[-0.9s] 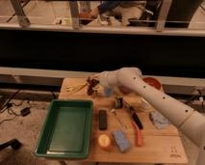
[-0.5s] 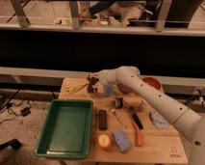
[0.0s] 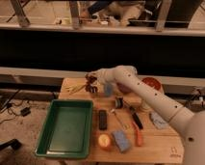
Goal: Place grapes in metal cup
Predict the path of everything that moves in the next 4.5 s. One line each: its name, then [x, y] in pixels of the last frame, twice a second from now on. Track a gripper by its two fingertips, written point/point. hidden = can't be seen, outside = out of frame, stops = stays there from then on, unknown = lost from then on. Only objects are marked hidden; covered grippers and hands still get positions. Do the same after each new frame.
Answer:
bunch of purple grapes: [91, 83] [91, 83] [90, 84] [90, 85] [90, 86] [91, 87] [91, 88] stops
robot's right gripper: [90, 79]/[89, 78] [90, 80]/[90, 79] [89, 82]/[88, 80] [89, 83]/[89, 82] [90, 84]/[90, 83] [89, 83]/[89, 82] [90, 85]/[90, 83] [90, 87]/[90, 82] [91, 93]/[89, 76] [92, 94]/[89, 75]

